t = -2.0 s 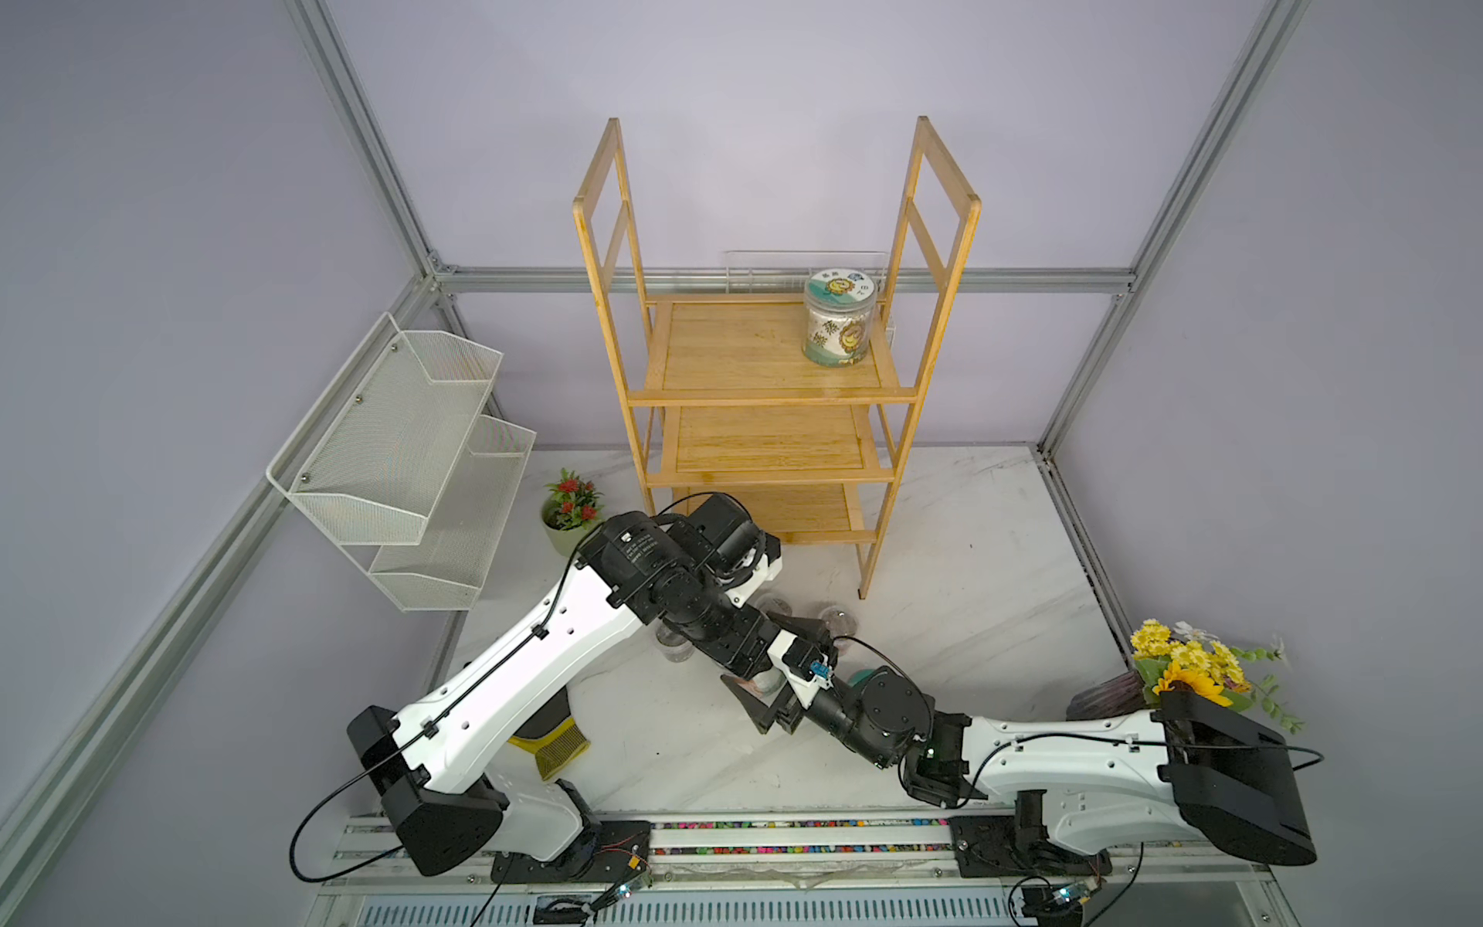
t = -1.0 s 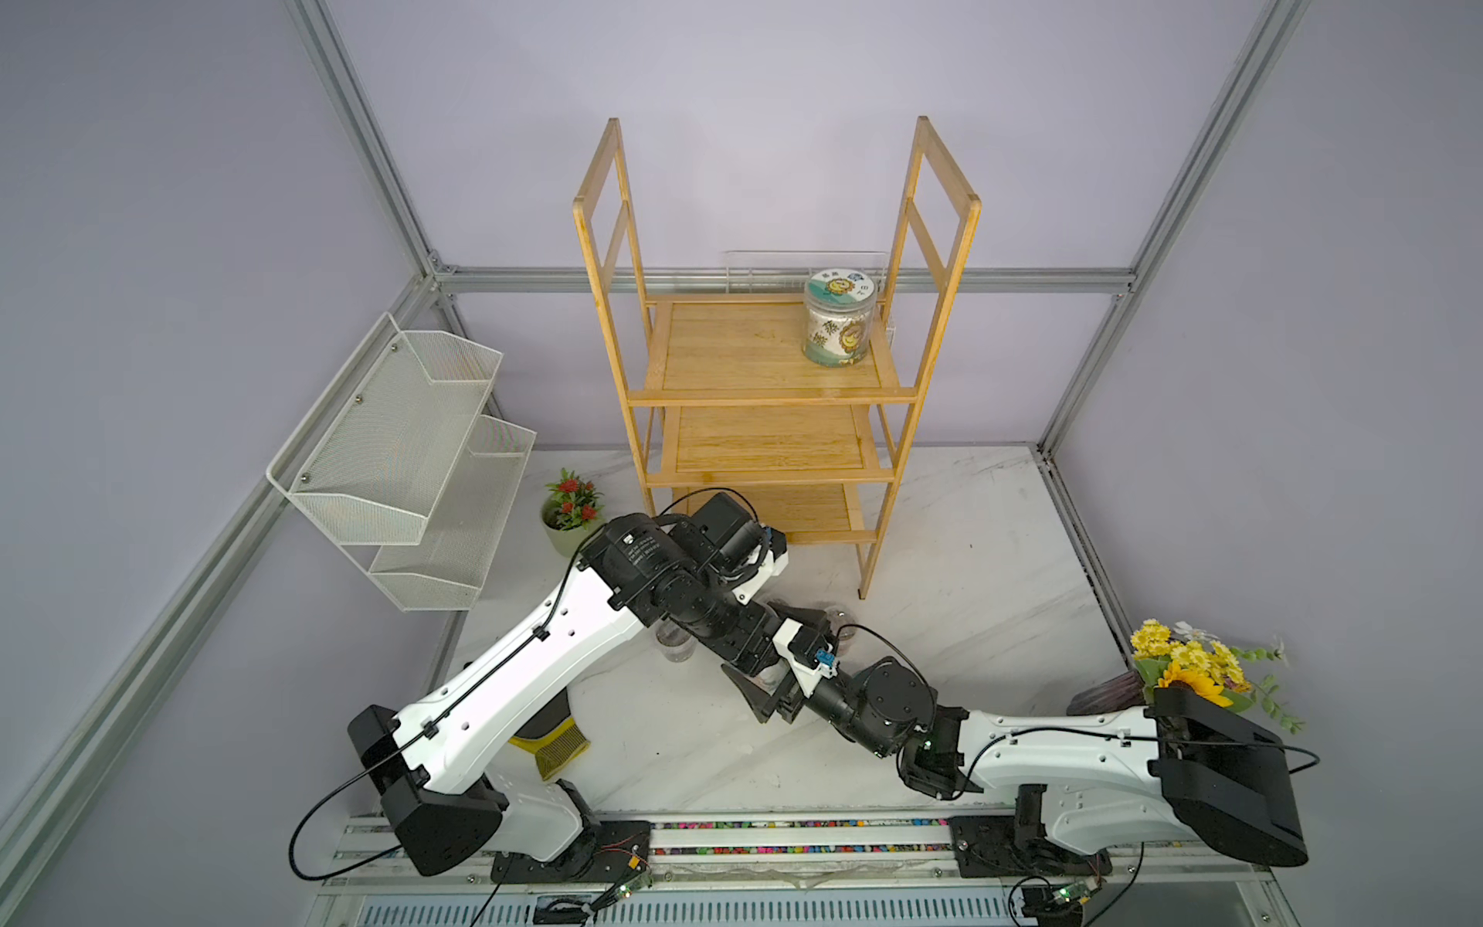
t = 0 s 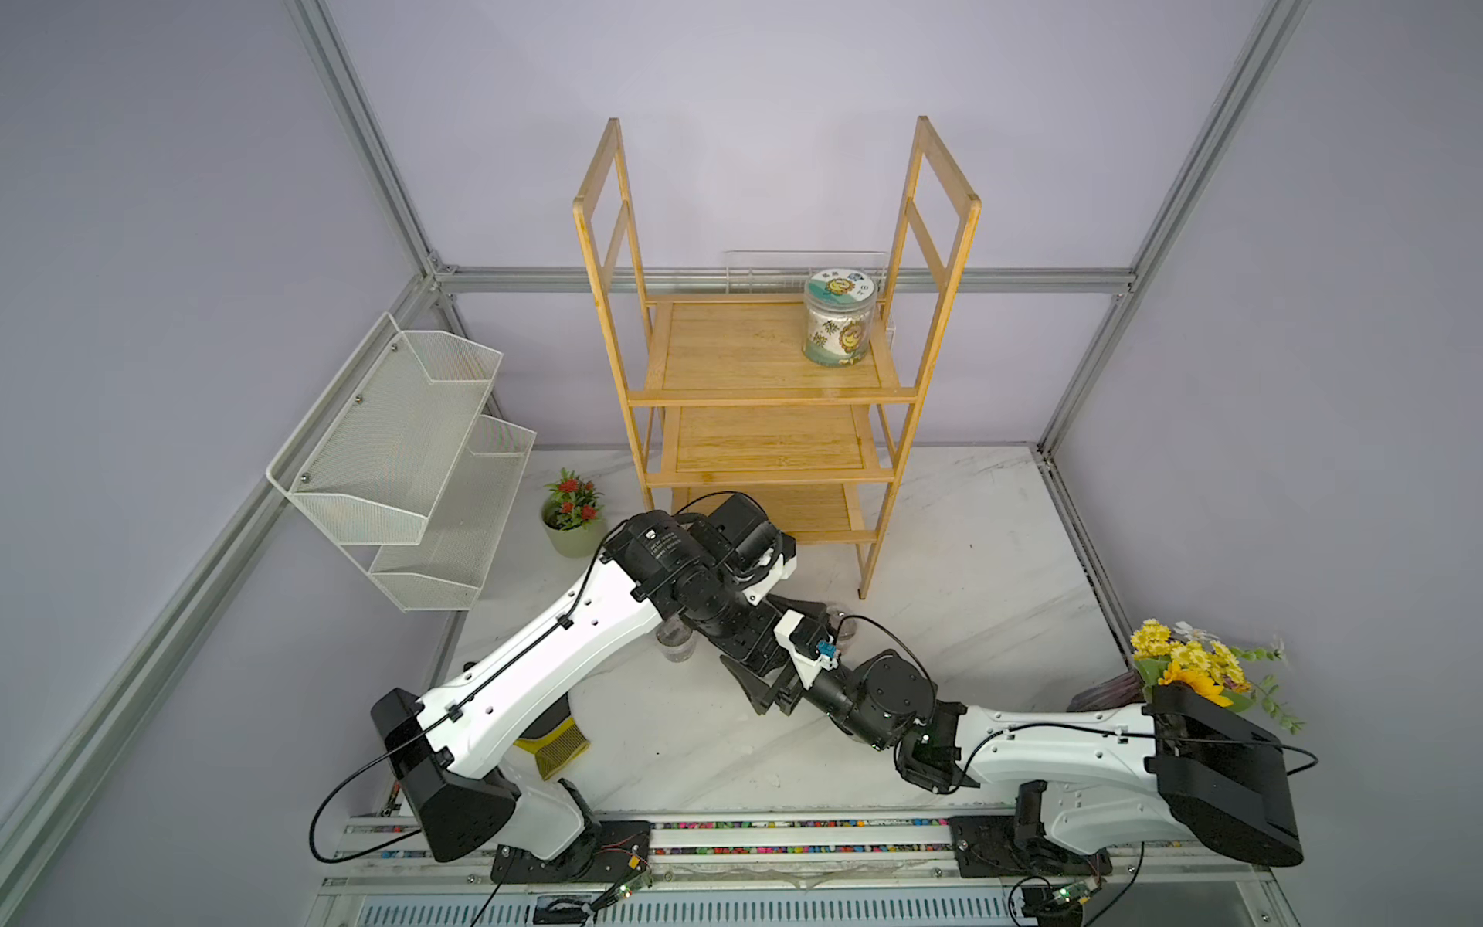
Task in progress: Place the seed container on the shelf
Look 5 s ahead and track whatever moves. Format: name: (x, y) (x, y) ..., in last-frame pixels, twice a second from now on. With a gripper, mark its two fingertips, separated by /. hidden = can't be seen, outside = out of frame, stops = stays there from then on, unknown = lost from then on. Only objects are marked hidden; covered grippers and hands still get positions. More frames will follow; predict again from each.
left gripper: (762, 679)/(790, 633) (761, 678)/(789, 632) (760, 677)/(788, 631) (760, 677)/(788, 630) (759, 675)/(786, 629) (757, 674)/(784, 627) (756, 673)/(782, 626) (753, 672)/(781, 623) (750, 670)/(778, 622) (724, 657)/(747, 607) (683, 637)/(698, 584)

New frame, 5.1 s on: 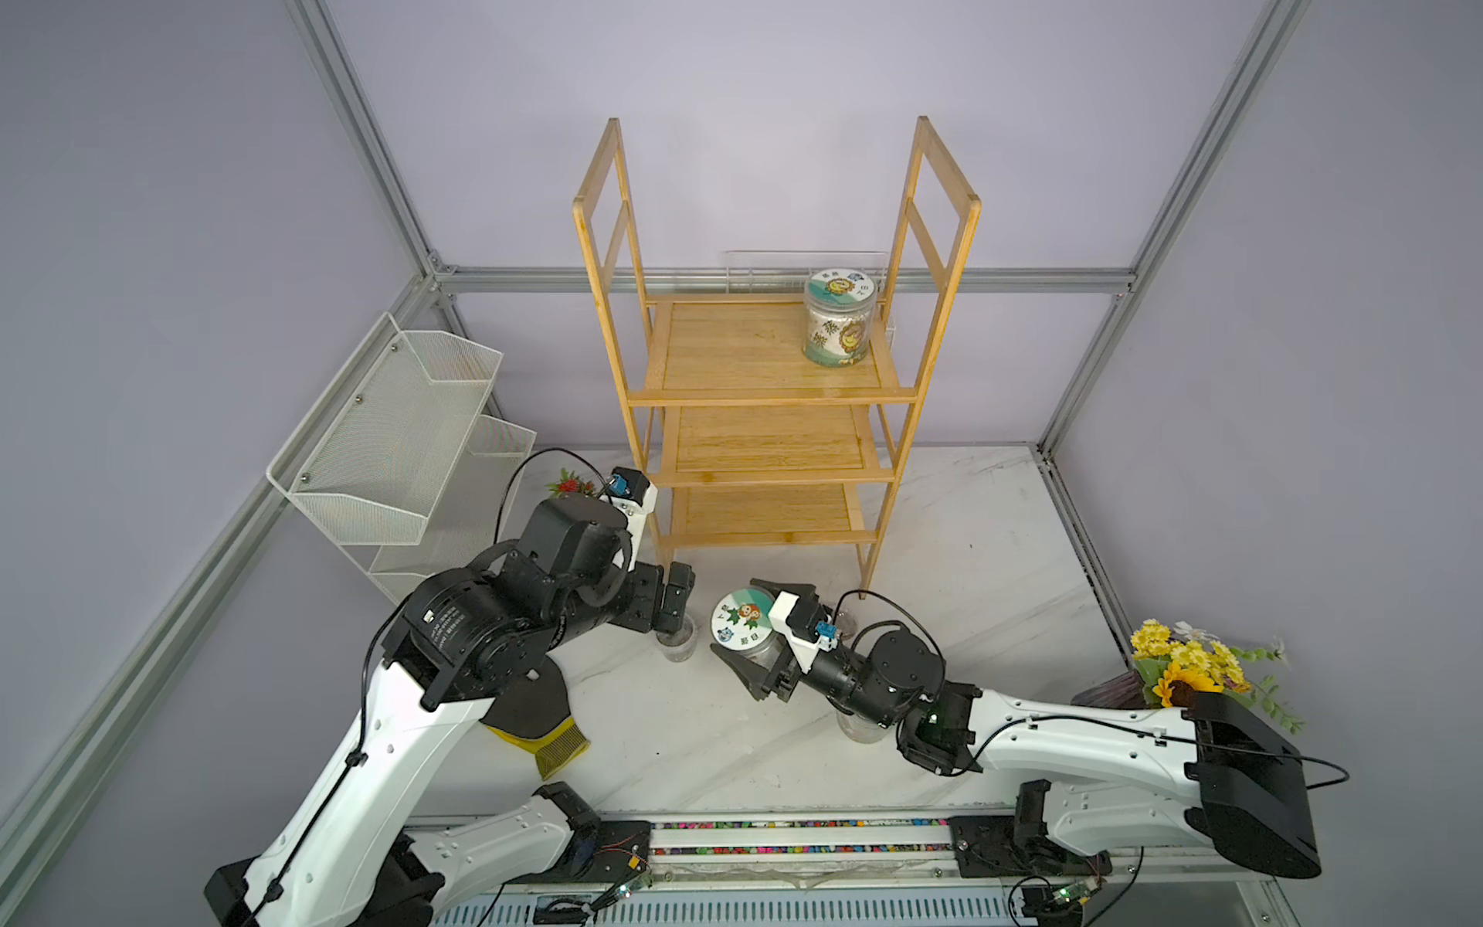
seed container with red-and-white label: (746, 635) (737, 559) (729, 482) (722, 399) (716, 330) (714, 310) stops
left gripper: (674, 633)/(688, 579) (654, 620)/(660, 566) (638, 609)/(638, 556) (642, 607)/(642, 553) (643, 604)/(645, 551) stops
right gripper: (709, 644)/(751, 579) (692, 563)/(748, 500) (677, 479)/(746, 419) (668, 385)/(744, 337) (661, 305)/(745, 274) (661, 278)/(746, 260) (655, 290)/(737, 271) stops

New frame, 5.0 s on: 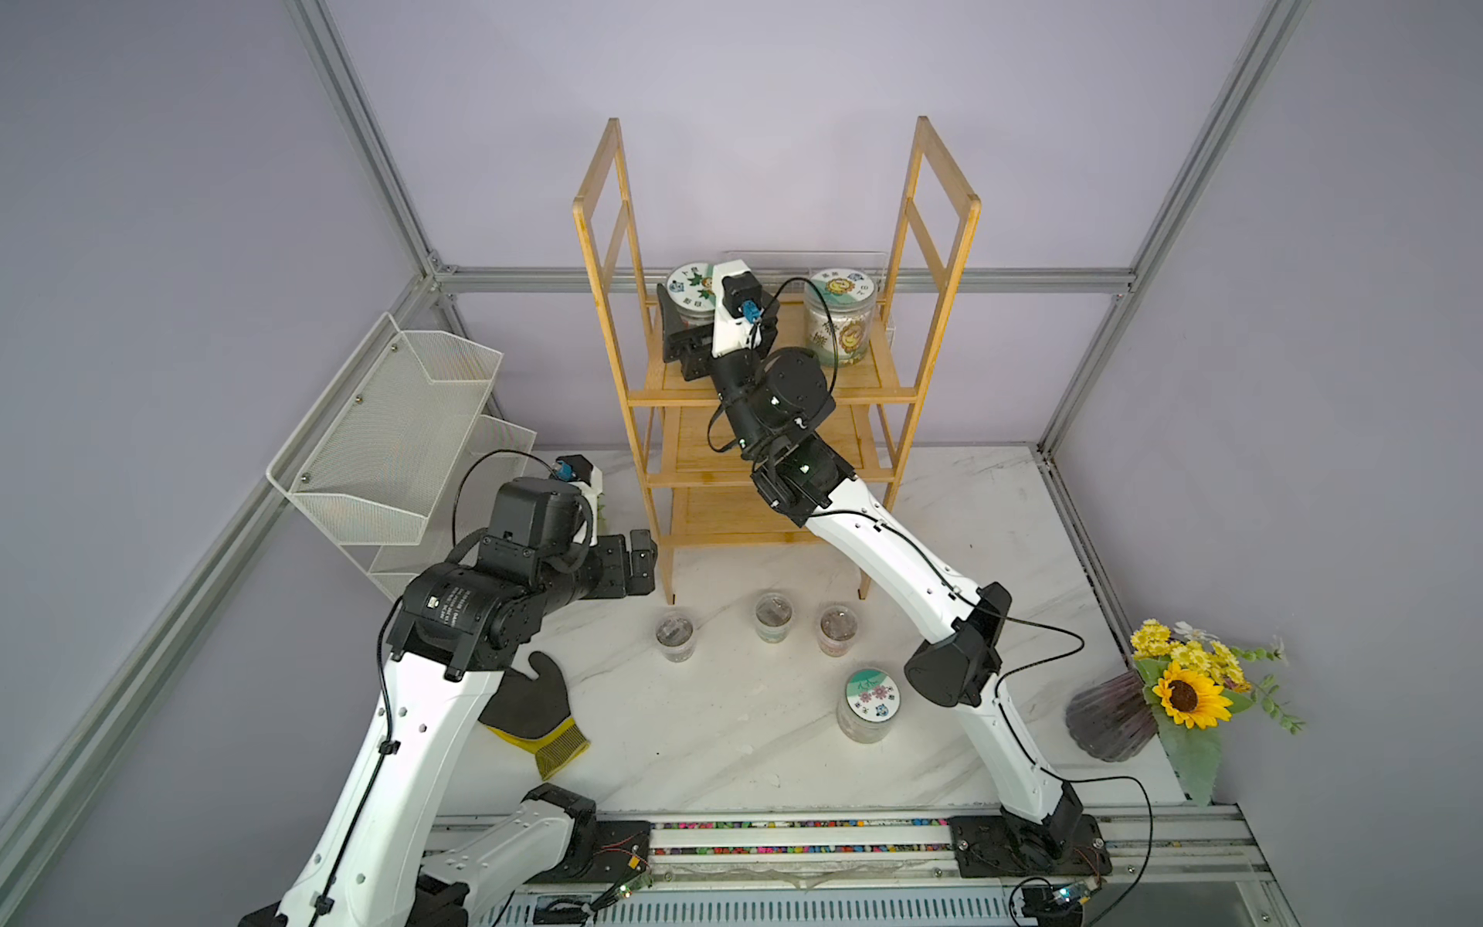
seed container with red-and-white label: (704, 317) (716, 313) (726, 315) (741, 317) (751, 317) stops
right gripper: (658, 285)/(739, 273) (672, 278)/(755, 271) (684, 278)/(765, 273) (699, 280)/(782, 277) (713, 280)/(793, 279) (717, 281)/(796, 281) (718, 282)/(799, 282) stops

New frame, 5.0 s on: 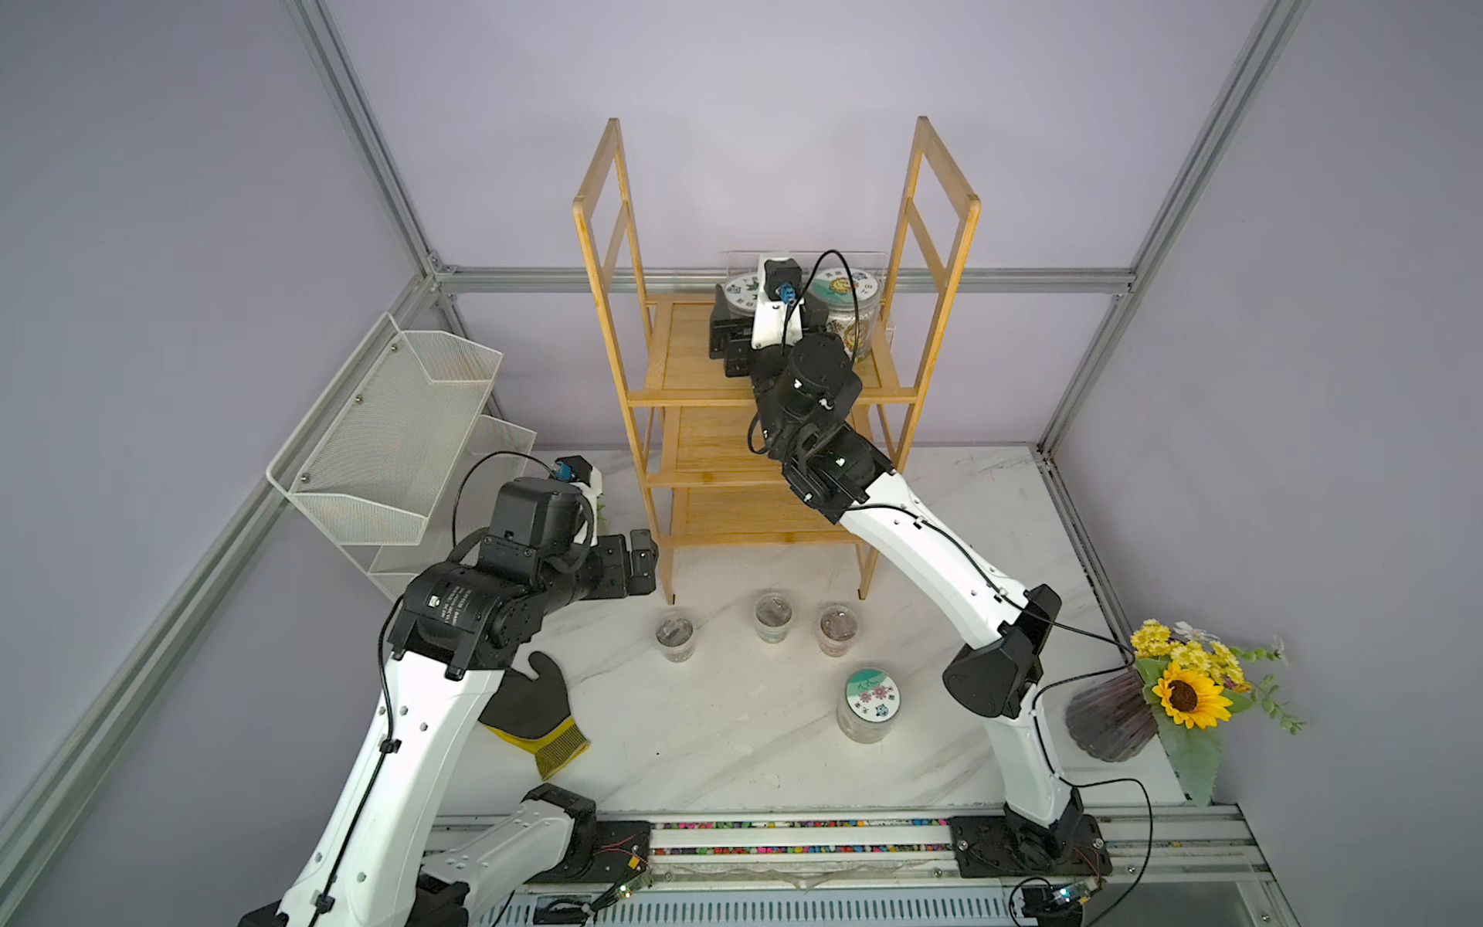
left gripper: (651, 596)/(651, 545) (651, 596)/(651, 545) (650, 597)/(650, 546) (647, 600)/(647, 549) (645, 604)/(645, 551) (644, 607)/(644, 554) (640, 610)/(640, 556) (640, 630)/(642, 577) (663, 654)/(667, 603) (726, 679)/(737, 630) (823, 713)/(847, 670)
right gripper: (716, 287)/(806, 287) (715, 288)/(809, 288) (716, 295)/(814, 295) (722, 310)/(821, 310) (732, 330)/(834, 330) (746, 355)/(855, 355) (765, 431)/(874, 424) (804, 552)/(899, 538) (850, 600)/(938, 579) (901, 604)/(975, 614) (948, 609)/(997, 636)

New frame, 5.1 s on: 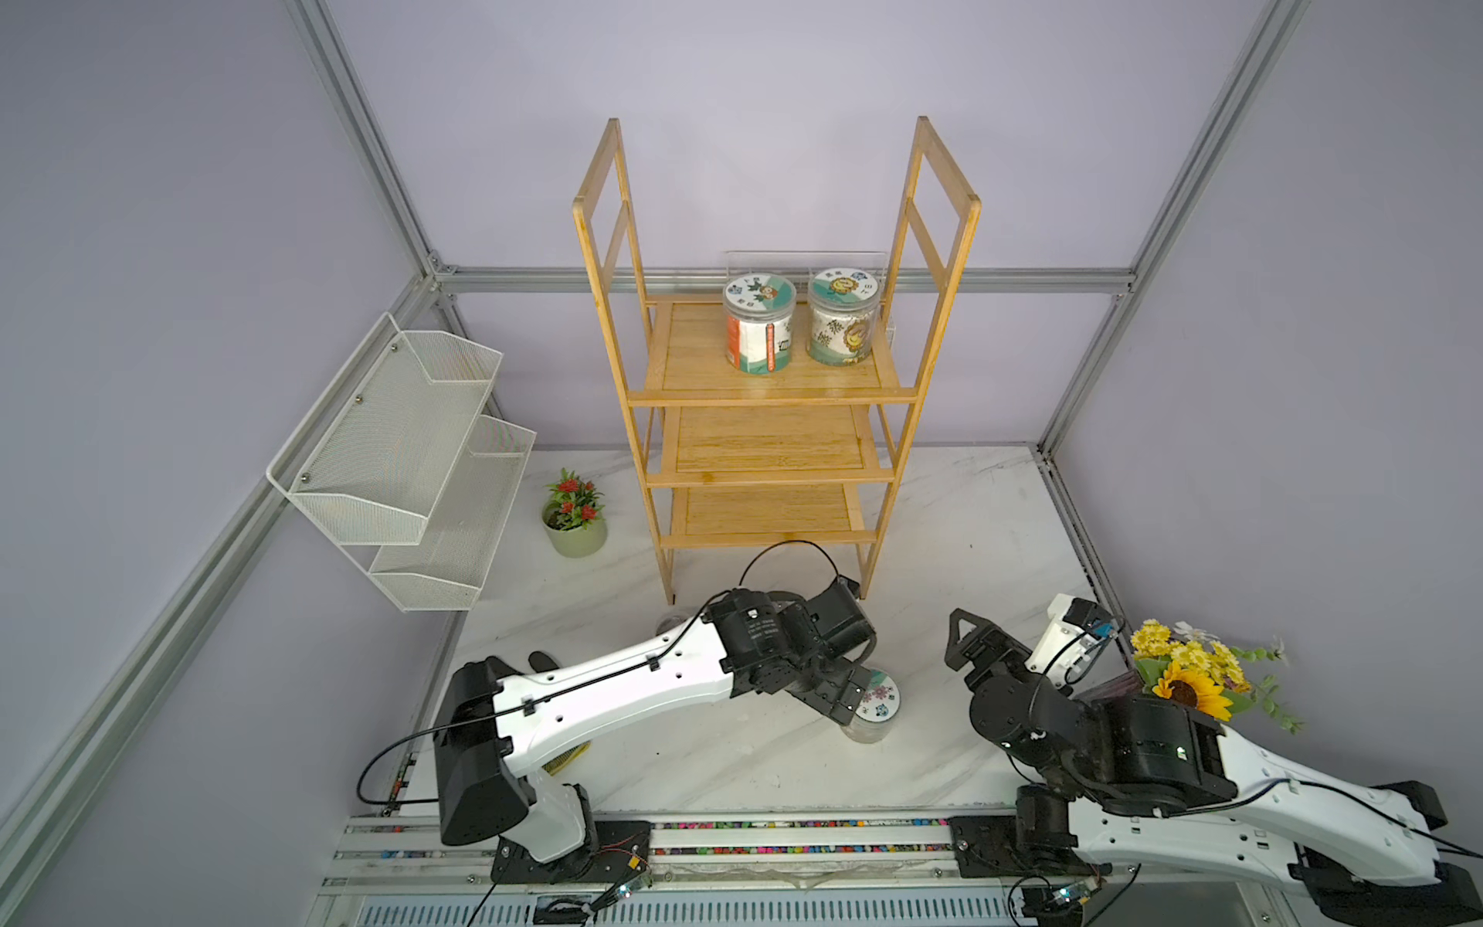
seed container with pink-flower lid: (869, 705) (869, 705) (869, 705) (869, 705) (869, 705) (868, 705) (864, 705) (843, 698) (795, 672) (763, 662) (753, 658)
left gripper: (843, 721)/(871, 679) (875, 729)/(903, 686) (887, 732)/(912, 691) (885, 732)/(910, 693) (883, 732)/(908, 693) (879, 731)/(905, 692) (874, 730)/(900, 691) (854, 726)/(882, 687) (804, 710)/(834, 670) (766, 703)/(796, 660) (754, 699)/(783, 655)
right gripper: (957, 610)/(1001, 640) (974, 614)/(1013, 641) (981, 619)/(1018, 642) (985, 619)/(1020, 642) (987, 619)/(1020, 642) (988, 620)/(1022, 642) (983, 620)/(1020, 642) (949, 617)/(999, 636) (892, 643)/(956, 620) (821, 717)/(871, 662) (781, 736)/(828, 670)

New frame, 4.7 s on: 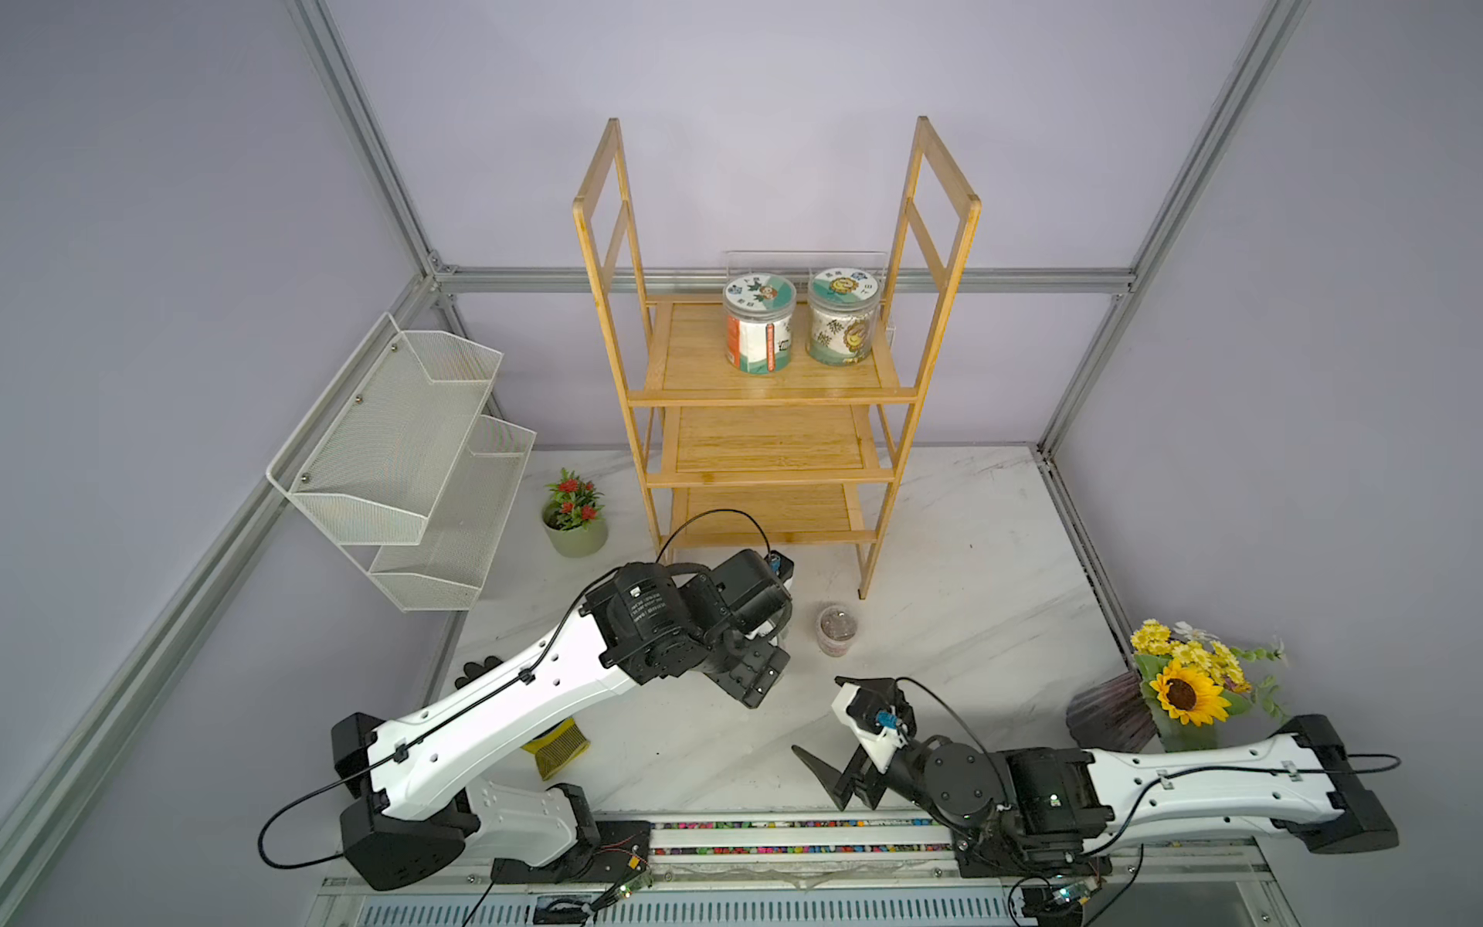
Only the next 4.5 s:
right gripper: (793, 746)/(837, 679) (773, 729)/(823, 664) (769, 709)/(818, 648) (762, 701)/(809, 639) (757, 695)/(803, 633) (753, 689)/(799, 627) (748, 684)/(795, 621) stops

